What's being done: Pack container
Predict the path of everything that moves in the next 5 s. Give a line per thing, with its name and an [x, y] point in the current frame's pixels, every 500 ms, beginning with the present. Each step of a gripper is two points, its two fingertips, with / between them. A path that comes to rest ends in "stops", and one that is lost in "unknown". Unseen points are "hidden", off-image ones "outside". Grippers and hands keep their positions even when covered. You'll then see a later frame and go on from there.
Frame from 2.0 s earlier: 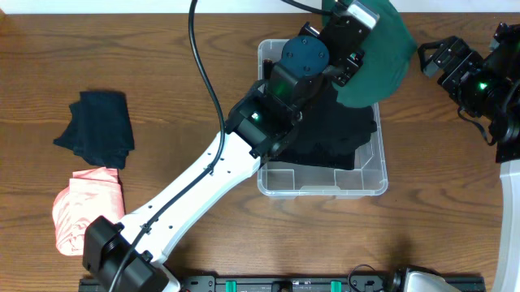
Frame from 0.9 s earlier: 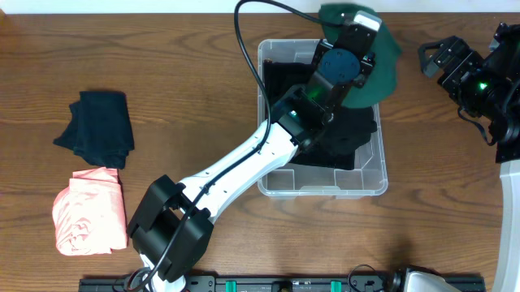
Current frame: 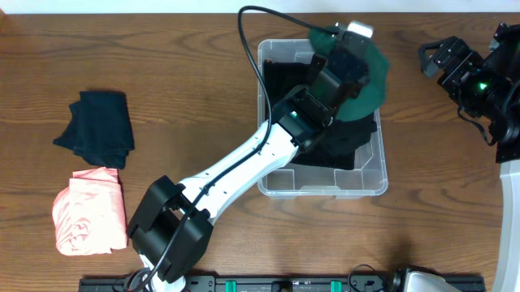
green garment: [349, 73] [339, 78] [329, 83] [331, 83] [319, 89] [318, 89] [319, 92] [323, 100] [327, 106] [326, 104] [322, 98]
robot's left gripper: [343, 48]/[344, 49] [289, 72]/[290, 72] [278, 67]/[279, 68] [283, 57]/[284, 58] [298, 126]/[299, 127] [308, 129]/[309, 132] [300, 75]/[312, 90] [319, 79]/[332, 91] [331, 101]/[342, 112] [301, 69]/[317, 80] [262, 86]/[276, 93]

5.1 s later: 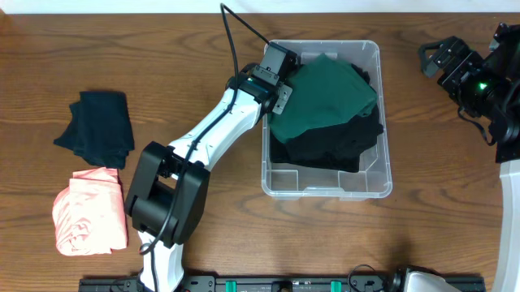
robot's left gripper: [262, 86]/[276, 93] [259, 78]/[275, 85] [268, 48]/[286, 57] [329, 86]/[341, 98] [321, 103]/[333, 114] [221, 53]/[261, 70] [121, 96]/[160, 98] [99, 120]/[133, 124] [99, 115]/[131, 121] [112, 121]/[143, 128] [99, 125]/[129, 132]

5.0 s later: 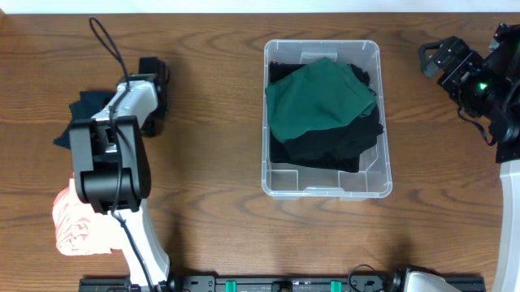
navy garment: [98, 130] [93, 131] [89, 131] [88, 131] [86, 131] [111, 100] [184, 65] [276, 82] [327, 83] [331, 98] [324, 113]
robot's left gripper: [99, 125]/[129, 132] [92, 129]/[119, 132] [89, 129]/[114, 131] [99, 135]/[109, 135] [106, 134]/[107, 134] [106, 96]/[107, 96] [179, 73]/[180, 74] [280, 85]/[281, 86] [324, 71]/[325, 72] [308, 111]/[308, 112] [309, 112]/[322, 140]

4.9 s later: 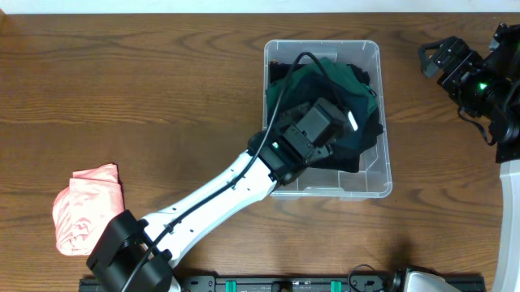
pink garment: [90, 212] [90, 212] [90, 212] [90, 212] [90, 212] [90, 212] [90, 212] [90, 212] [88, 212] [83, 211] [94, 181]
robot's left gripper: [305, 111]/[318, 137] [298, 77]/[318, 92] [320, 102]/[332, 109] [324, 111]/[336, 116] [246, 63]/[284, 75] [114, 151]/[152, 140] [104, 192]/[134, 178] [105, 208]/[134, 195] [86, 214]/[113, 199] [82, 214]/[104, 204] [88, 213]/[95, 210]

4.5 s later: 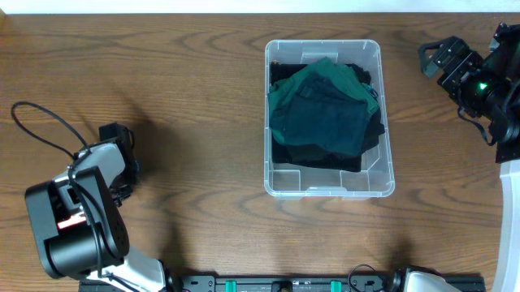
green garment: [322, 98] [322, 98] [322, 98] [322, 98] [322, 98] [323, 99] [327, 102] [330, 105] stops
navy garment: [321, 114] [321, 114] [321, 114] [321, 114] [321, 114] [323, 115] [327, 118] [331, 121] stops
pink garment: [83, 211] [94, 181] [104, 152] [155, 103] [251, 53] [299, 54] [311, 75] [323, 96] [329, 105] stops
clear plastic bin: [327, 119] [327, 119] [327, 119] [327, 119] [327, 119] [329, 120] [333, 121] [337, 123] stops
black garment: [325, 118] [325, 118] [325, 118] [325, 118] [325, 118] [327, 118] [330, 119] [334, 120] stops
robot's left gripper: [82, 214]/[104, 204] [88, 213]/[95, 210] [93, 195]/[95, 195] [118, 95]/[120, 95] [250, 50]/[251, 52] [300, 32]/[300, 34] [312, 103]/[312, 105] [337, 129]/[337, 151] [324, 94]/[332, 128] [295, 50]/[326, 73] [322, 95]/[344, 114]

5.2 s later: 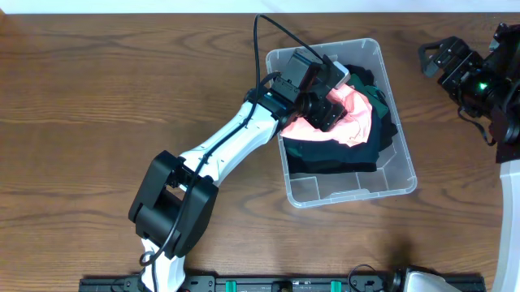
green garment: [331, 109] [331, 109] [331, 109] [329, 108] [288, 98] [267, 95] stops
navy garment: [333, 124] [333, 123] [333, 123] [330, 123] [286, 113] [264, 110] stops
pink garment: [328, 111] [327, 108] [327, 108] [323, 107] [280, 97] [258, 93] stops
clear plastic bin: [339, 123] [339, 123] [339, 123] [336, 123] [293, 113] [272, 109] stops
black garment: [336, 120] [336, 120] [336, 120] [333, 119] [291, 111] [271, 108] stops
robot's left gripper: [322, 95]/[344, 114] [295, 67]/[324, 87] [253, 84]/[286, 89] [258, 88]/[275, 89] [223, 74]/[234, 74] [199, 69]/[222, 72] [150, 56]/[197, 59] [99, 115]/[155, 112] [97, 148]/[153, 145] [67, 148]/[132, 143] [107, 162]/[159, 159]

